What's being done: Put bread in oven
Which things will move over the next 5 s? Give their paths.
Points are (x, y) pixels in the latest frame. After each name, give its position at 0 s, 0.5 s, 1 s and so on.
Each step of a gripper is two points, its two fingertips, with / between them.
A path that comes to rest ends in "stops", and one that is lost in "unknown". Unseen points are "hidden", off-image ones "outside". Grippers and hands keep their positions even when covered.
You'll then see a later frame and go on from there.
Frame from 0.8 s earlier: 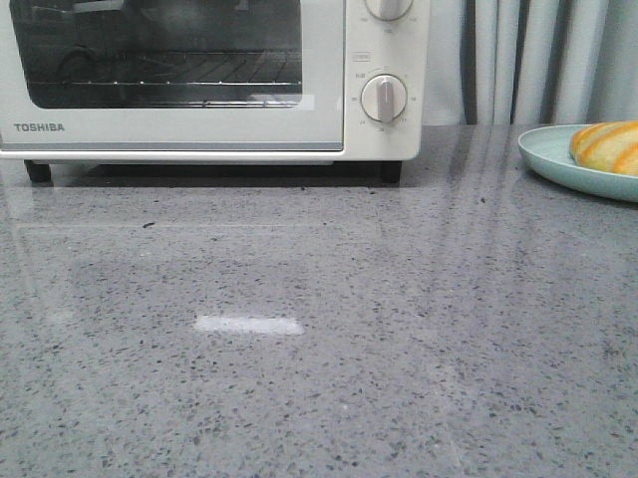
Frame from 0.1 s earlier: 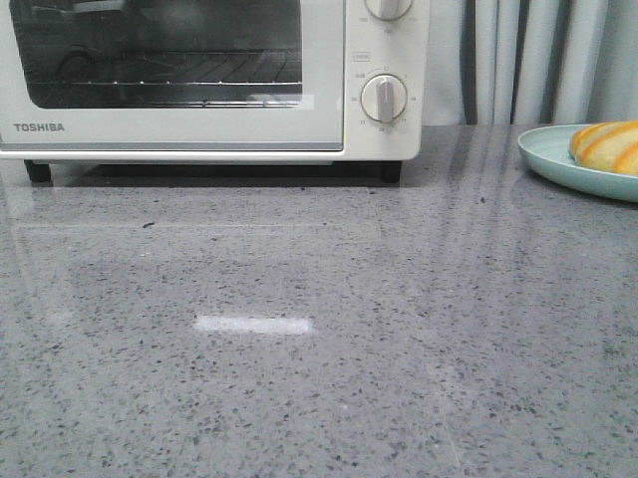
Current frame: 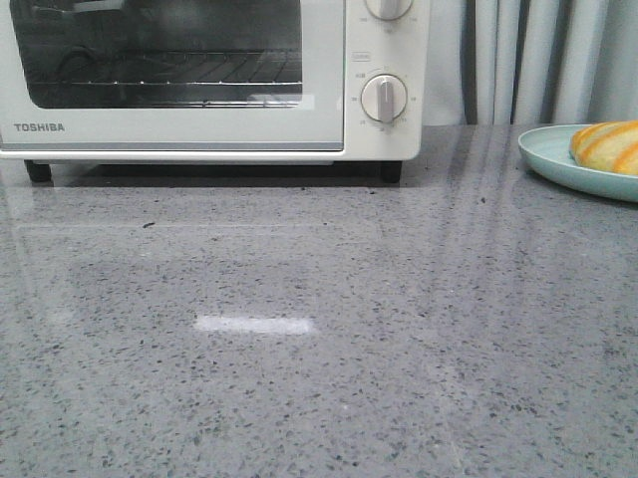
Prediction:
golden croissant bread: (626, 148) (626, 148) (626, 148) (626, 148) (626, 148) (626, 148) (626, 148) (626, 148) (626, 148) (626, 148) (588, 85)
white oven door with glass window: (170, 64) (170, 64) (170, 64) (170, 64) (170, 71) (166, 104) (162, 138) (160, 168) (161, 184) (161, 197) (161, 197)
left gripper: outside outside outside outside outside outside outside (66, 168)/(52, 193) (37, 140)/(27, 166) (14, 117)/(6, 143) outside

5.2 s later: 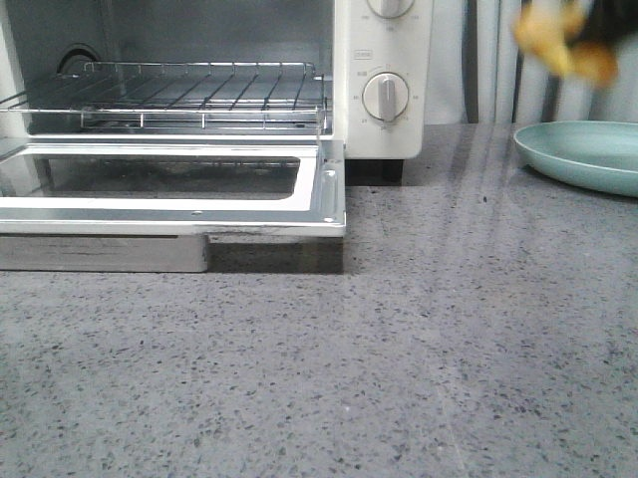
golden croissant bread: (563, 44) hidden (138, 59) (144, 65) (152, 70) stops
right gripper: (571, 44)/(584, 34) outside (159, 71)/(167, 54) (162, 72)/(176, 54) (186, 44)/(209, 36) outside outside outside outside outside outside

